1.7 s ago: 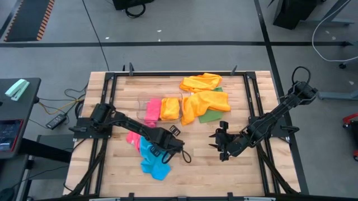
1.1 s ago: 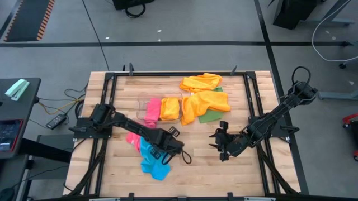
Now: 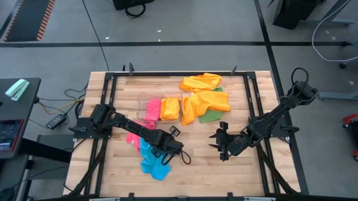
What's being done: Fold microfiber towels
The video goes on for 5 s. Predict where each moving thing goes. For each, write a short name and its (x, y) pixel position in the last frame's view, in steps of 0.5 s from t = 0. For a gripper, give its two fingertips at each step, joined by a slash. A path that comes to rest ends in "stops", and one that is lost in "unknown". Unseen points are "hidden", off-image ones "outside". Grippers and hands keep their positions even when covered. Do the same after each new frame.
blue microfiber towel: (155, 157) (167, 152) (182, 149) (190, 145) (190, 141) (188, 138) (186, 135) (186, 139) (187, 144) (188, 150) (191, 156)
robot's left gripper: (170, 140)/(169, 142) (177, 136)/(177, 136) (187, 125)/(187, 126) (191, 114)/(191, 114) (182, 103)/(182, 103) (177, 100)/(178, 100) (175, 110)/(175, 110) (175, 109)/(175, 109) (175, 109)/(175, 109) (172, 118)/(172, 119) (171, 127)/(171, 128)
robot's right gripper: (209, 144)/(209, 137) (208, 145)/(208, 138) (207, 146)/(207, 138) (205, 147)/(205, 140) (203, 147)/(203, 140) (198, 147)/(198, 140) (193, 144)/(193, 138) (184, 153)/(183, 147) (190, 161)/(190, 160) (210, 176)/(210, 176) (221, 166)/(221, 166)

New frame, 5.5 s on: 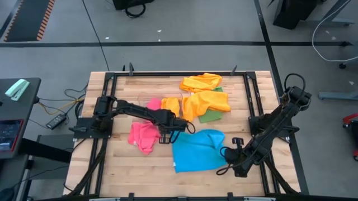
blue microfiber towel: (200, 151) (201, 151) (201, 151) (201, 151) (201, 151) (201, 151) (201, 151) (200, 150) (197, 147) (196, 142) (197, 133)
robot's left gripper: (166, 128)/(166, 129) (166, 126)/(166, 129) (169, 130)/(168, 136) (169, 130)/(169, 135) (170, 129)/(170, 135) (171, 128)/(169, 134) (171, 127)/(170, 130) (165, 127)/(165, 128) (162, 126)/(162, 127) (158, 127)/(158, 128) (155, 119)/(155, 120)
robot's right gripper: (231, 160)/(231, 160) (235, 160)/(236, 155) (222, 140)/(222, 136) (219, 135)/(221, 130) (221, 133)/(222, 128) (221, 130)/(222, 130) (221, 130)/(221, 130) (223, 130)/(223, 129) (221, 120)/(221, 119) (222, 120)/(222, 119) (221, 104)/(221, 104)

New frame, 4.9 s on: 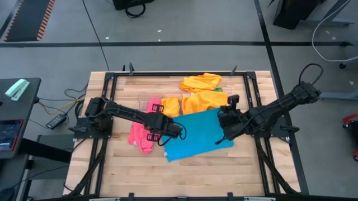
blue microfiber towel: (197, 134) (197, 133) (196, 149) (200, 170) (194, 154) (192, 148) (193, 149) stops
robot's left gripper: (155, 120)/(155, 120) (157, 124)/(156, 124) (159, 154)/(159, 155) (161, 162)/(161, 162) (158, 140)/(158, 140) (158, 133)/(158, 134) (161, 150)/(160, 150) (162, 160)/(162, 161) (164, 164)/(164, 165) (164, 164)/(163, 167) (166, 164)/(164, 169)
robot's right gripper: (221, 106)/(221, 106) (223, 104)/(223, 104) (227, 151)/(226, 151) (233, 164)/(233, 164) (219, 126)/(219, 126) (215, 118)/(215, 117) (217, 129)/(217, 129) (221, 142)/(221, 142) (225, 151)/(225, 151) (227, 159)/(227, 153) (221, 152)/(221, 145)

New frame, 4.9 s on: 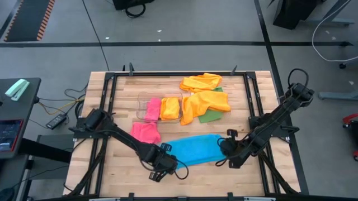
robot's left gripper: (166, 163)/(165, 168) (167, 163)/(166, 170) (166, 162)/(165, 169) (165, 164)/(165, 166) (164, 163)/(164, 163) (161, 164)/(161, 164) (159, 167)/(159, 168) (162, 170)/(162, 170) (160, 171)/(160, 172) (161, 168)/(159, 174) (164, 157)/(163, 162)
robot's right gripper: (223, 154)/(223, 147) (217, 144)/(217, 138) (216, 143)/(217, 137) (216, 142)/(217, 136) (216, 142)/(217, 136) (216, 142)/(217, 136) (216, 142)/(217, 136) (216, 142)/(217, 136) (216, 142)/(217, 136) (216, 143)/(217, 137) (218, 150)/(218, 144)

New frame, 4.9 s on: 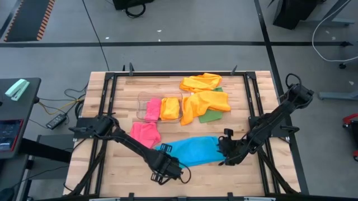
blue microfiber towel: (191, 152) (192, 153) (193, 153) (191, 154) (187, 154) (185, 154) (185, 154) (189, 148) (192, 145) stops
robot's left gripper: (165, 160)/(163, 165) (162, 158)/(161, 161) (161, 159)/(161, 162) (160, 159)/(160, 162) (153, 157)/(153, 159) (158, 160)/(157, 163) (157, 160)/(157, 162) (159, 161)/(158, 163) (171, 160)/(167, 165) (173, 157)/(169, 161) (172, 156)/(169, 159)
robot's right gripper: (217, 151)/(217, 145) (221, 152)/(221, 147) (227, 151)/(228, 145) (222, 143)/(222, 138) (215, 152)/(214, 148) (208, 159)/(207, 155) (203, 156)/(203, 152) (210, 138)/(209, 135) (213, 134)/(213, 130) (213, 137)/(213, 133) (213, 138)/(212, 134)

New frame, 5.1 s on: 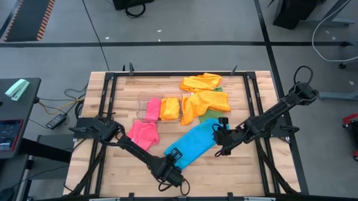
blue microfiber towel: (192, 144) (195, 141) (187, 149) (173, 162) (177, 158) (178, 157) stops
robot's left gripper: (172, 156)/(169, 158) (167, 156)/(167, 156) (158, 167)/(158, 167) (146, 181)/(146, 181) (160, 166)/(160, 166) (167, 162)/(167, 162) (169, 159)/(168, 160) (172, 155)/(170, 159) (171, 159)/(168, 165) (170, 169)/(168, 171) (171, 172)/(170, 173)
robot's right gripper: (213, 138)/(212, 134) (210, 146)/(209, 142) (209, 146)/(208, 142) stops

